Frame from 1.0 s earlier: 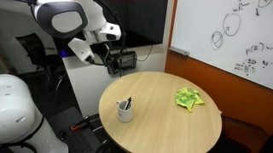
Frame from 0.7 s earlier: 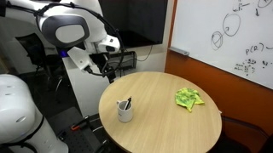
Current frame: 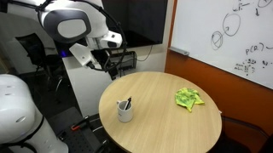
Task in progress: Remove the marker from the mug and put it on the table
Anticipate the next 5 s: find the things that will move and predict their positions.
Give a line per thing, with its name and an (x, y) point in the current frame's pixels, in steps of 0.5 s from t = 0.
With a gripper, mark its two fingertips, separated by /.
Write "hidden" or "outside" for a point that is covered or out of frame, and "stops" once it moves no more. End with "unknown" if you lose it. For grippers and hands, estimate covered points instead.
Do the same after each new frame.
black and white marker: (126, 108) (126, 108) (126, 108) (126, 108) (126, 108) (126, 108) (126, 108) (127, 105) (130, 97) (133, 90) (141, 91)
gripper: (114, 79)/(105, 70) (120, 84)/(111, 75) (130, 93)/(122, 85) (131, 99)/(126, 94) (131, 102)/(126, 96) (132, 103)/(128, 98) (131, 102)/(129, 100) (131, 99)/(130, 96) (131, 89)/(129, 87) (135, 79)/(132, 78) (141, 83)/(138, 84)

